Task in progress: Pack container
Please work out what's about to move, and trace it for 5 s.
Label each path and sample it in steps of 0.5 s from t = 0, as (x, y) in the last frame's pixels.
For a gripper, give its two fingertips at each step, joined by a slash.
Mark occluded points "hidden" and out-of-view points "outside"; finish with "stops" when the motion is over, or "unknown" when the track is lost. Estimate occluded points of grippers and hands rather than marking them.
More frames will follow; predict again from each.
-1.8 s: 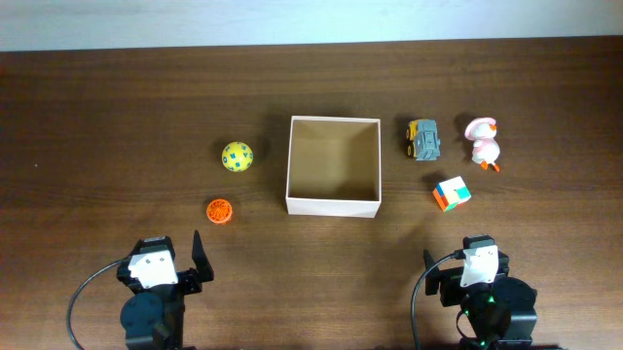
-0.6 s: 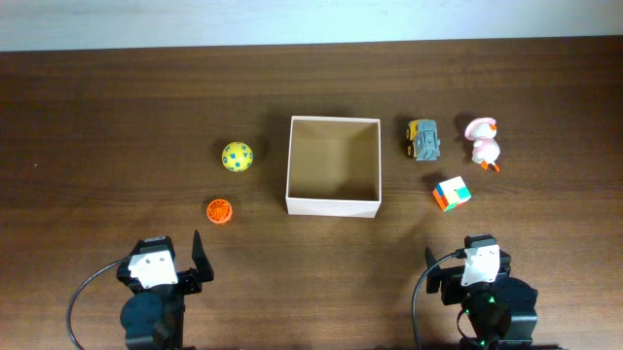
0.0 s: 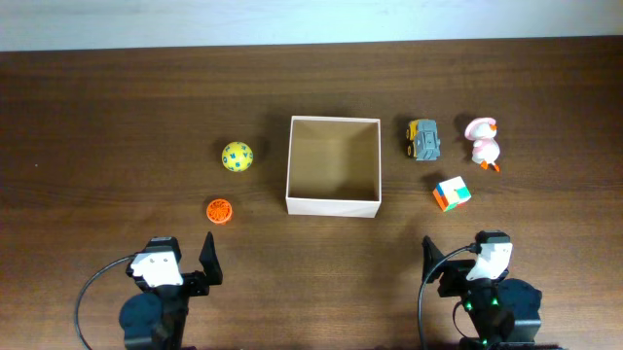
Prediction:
grey and yellow toy truck: (423, 140) (423, 140) (423, 140) (423, 140) (422, 141) (421, 143) (423, 153) (423, 153) (423, 153) (424, 154) (402, 154)
robot's left gripper: (159, 239)/(209, 234) (149, 212)/(201, 203) (148, 175)/(199, 166) (152, 178)/(202, 169) stops
robot's right gripper: (425, 238)/(470, 236) (442, 216)/(495, 211) (439, 137)/(491, 136) (415, 131)/(457, 133) (411, 142)/(439, 144) (412, 151)/(433, 151) (395, 118)/(415, 118) (417, 123)/(452, 123) (412, 146)/(439, 146) (414, 156)/(432, 156) (410, 130)/(428, 131)

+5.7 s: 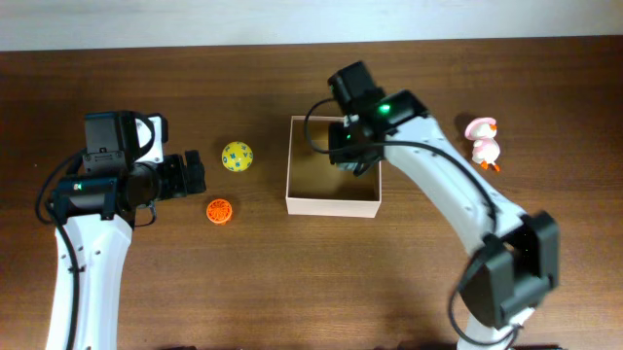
grey and yellow toy truck: (351, 150) (355, 156) (352, 159) (349, 162) stops
pink and white toy duck: (483, 143) (483, 143) (483, 143) (483, 143) (483, 143) (482, 143) (481, 143) (480, 143) (426, 110) (339, 130) (311, 148)
robot's right gripper: (338, 152)/(356, 152) (345, 156)/(370, 157) (349, 139)/(385, 136) (479, 93)/(530, 106) (468, 137)/(509, 147) (477, 153)/(505, 161) (478, 155)/(488, 157) (483, 159)/(483, 159) (437, 108)/(437, 108) (342, 150)/(342, 150) (315, 158)/(315, 158)

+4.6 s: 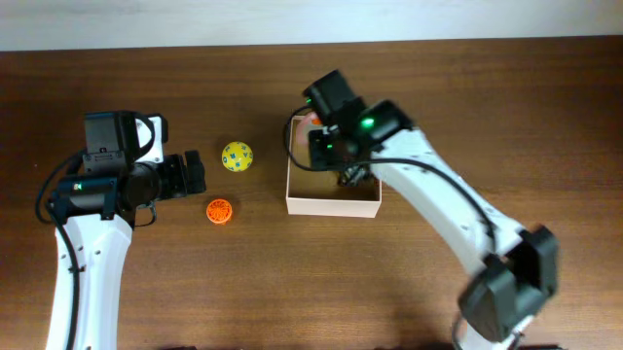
pink and white toy duck: (314, 141) (310, 151) (302, 167) stops
multicoloured puzzle cube: hidden (452, 193) (452, 193) hidden (452, 193) (452, 193) (447, 195) (429, 171) (413, 147) hidden hidden
robot's right gripper: (327, 154)/(327, 154) (312, 160)/(312, 160) (289, 179)/(311, 177) (340, 137)/(376, 138) (431, 152)/(475, 154) (437, 196)/(474, 197) (436, 199)/(459, 200) (440, 194)/(457, 196) (383, 144)/(402, 142) (337, 179)/(355, 177) (344, 197)/(363, 195)

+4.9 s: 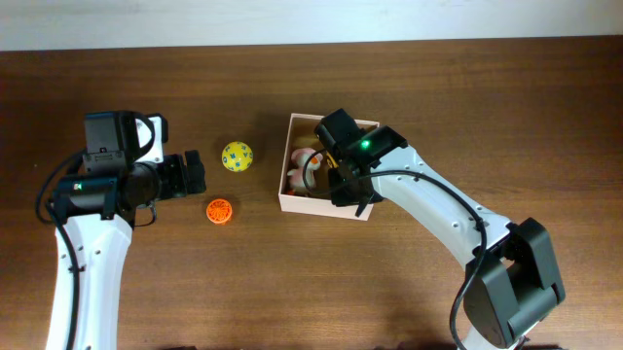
yellow ball with blue marks: (237, 157) (237, 157) (237, 157) (237, 157) (235, 157) (233, 157) (238, 147) (264, 149) (309, 174) (325, 186) (322, 191)
robot's left gripper: (152, 178)/(202, 169) (152, 178)/(202, 169) (150, 164)/(201, 155) (163, 140)/(211, 133) (204, 134)/(244, 138) (221, 154)/(248, 158) (224, 156)/(240, 159) (285, 137)/(304, 143) (325, 170)/(347, 177) (286, 145)/(326, 154) (209, 163)/(241, 163)
robot's right gripper: (344, 197)/(362, 194) (340, 186)/(374, 181) (385, 133)/(436, 133) (473, 125)/(525, 147) stops

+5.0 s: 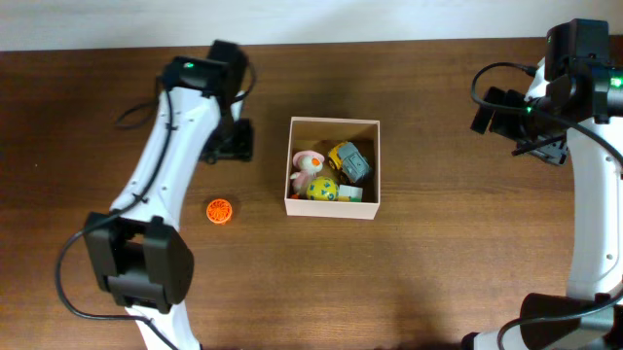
small orange lattice disc: (219, 211) (219, 211) (219, 211) (219, 207) hidden hidden (328, 167) stops
robot's left gripper: (209, 163)/(241, 163) (206, 214)/(238, 211) (210, 220)/(236, 218) (211, 214)/(233, 212) (249, 122)/(274, 123) (315, 141)/(336, 147) (300, 127)/(344, 140) (212, 83)/(274, 89) (97, 117)/(175, 109) (82, 158)/(154, 145) (81, 158)/(153, 145)
robot's right gripper: (475, 125)/(526, 147) (475, 125)/(526, 147) (475, 125)/(526, 147) (475, 125)/(526, 147) (475, 125)/(526, 147) (475, 125)/(526, 147) (475, 125)/(526, 147) (475, 125)/(526, 147) (475, 125)/(526, 147) (439, 146)/(499, 155) (447, 271)/(501, 282)

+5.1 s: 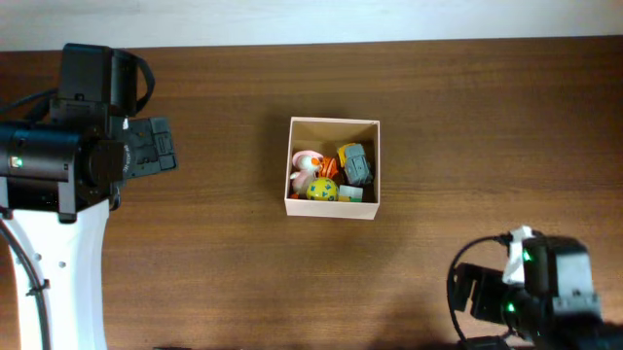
robot's left gripper: (81, 158)/(153, 145) (81, 158)/(153, 145) (81, 158)/(153, 145) (81, 158)/(153, 145) (81, 158)/(153, 145) (81, 158)/(153, 145) (76, 149)/(142, 123) (108, 217)/(169, 205) (139, 234)/(197, 234) (147, 240)/(202, 240) (155, 244)/(208, 245)
robot's right gripper: (451, 275)/(506, 287) (487, 200)/(546, 213) (468, 222)/(521, 233) (457, 232)/(506, 243) stops

